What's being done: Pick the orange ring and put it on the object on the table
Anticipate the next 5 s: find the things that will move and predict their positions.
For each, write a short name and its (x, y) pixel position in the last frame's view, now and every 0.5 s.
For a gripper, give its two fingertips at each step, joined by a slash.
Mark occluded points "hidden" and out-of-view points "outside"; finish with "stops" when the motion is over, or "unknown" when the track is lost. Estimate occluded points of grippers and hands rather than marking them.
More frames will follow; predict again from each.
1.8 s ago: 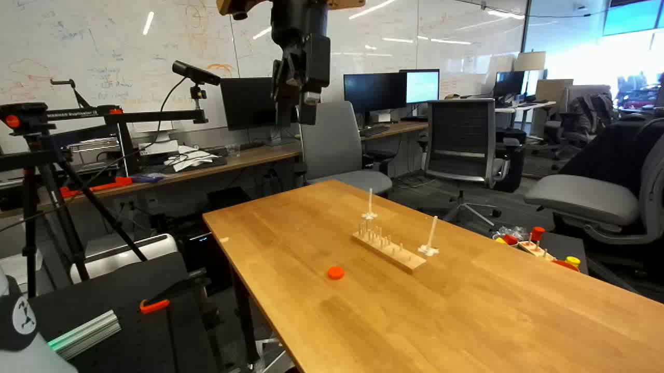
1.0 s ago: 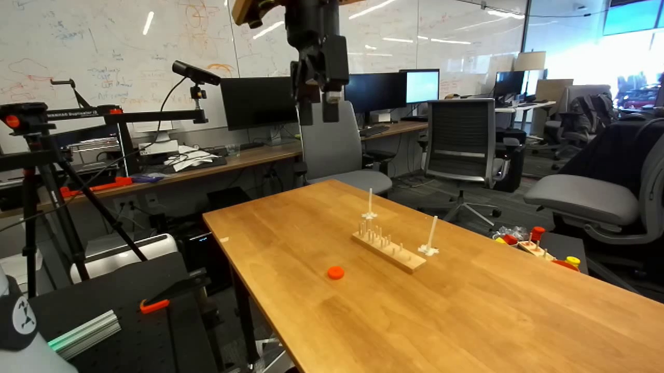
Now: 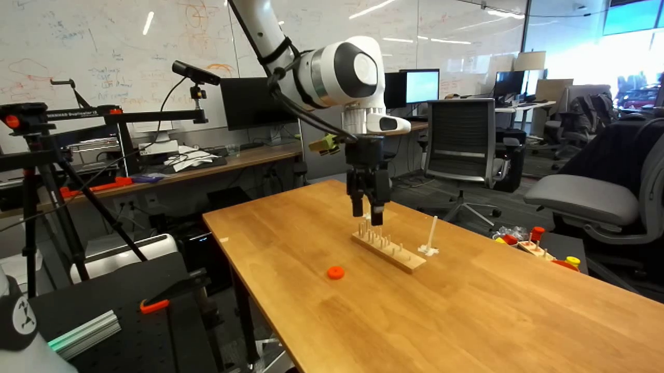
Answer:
gripper: (378, 224)/(359, 217) (349, 236)/(334, 227) (348, 240)/(332, 231) (343, 256)/(329, 244) (337, 272)/(325, 257) (348, 282)/(338, 265) (348, 282)/(338, 264) (342, 278)/(334, 260) (330, 279)/(325, 260) (330, 284)/(326, 263) (335, 284)/(331, 263)

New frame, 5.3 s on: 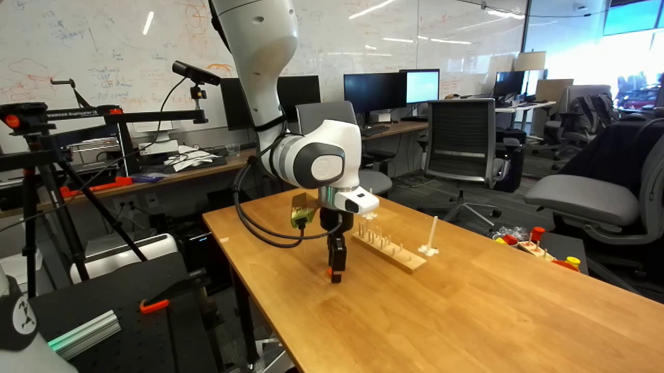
orange ring: (335, 273) (336, 270) (345, 262) (355, 254) (370, 244) (382, 237) (393, 243) (393, 242) (392, 241) stops
gripper: (336, 281)/(332, 266) (337, 276)/(335, 267) (341, 273)/(338, 263) (357, 261)/(353, 253) (376, 243)/(370, 236) (386, 240)/(380, 233) (397, 249)/(391, 242) (398, 245)/(392, 238) (396, 245)/(390, 239) stops

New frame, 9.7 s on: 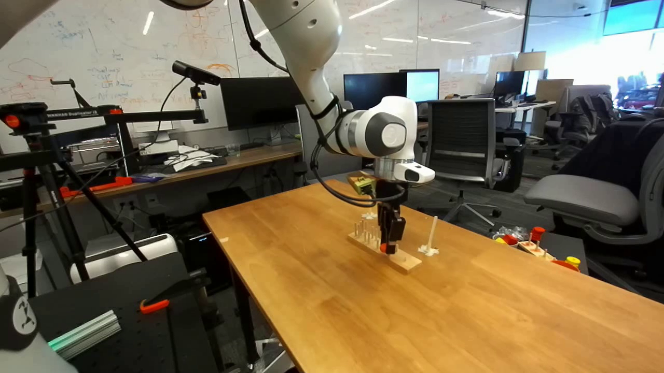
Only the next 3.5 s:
gripper: (390, 253)/(385, 246) (391, 253)/(386, 246) (393, 252)/(388, 245) (388, 257)/(383, 250) (387, 258)/(380, 247) (389, 224)/(377, 212) (394, 175)/(380, 168) (389, 160)/(373, 156)

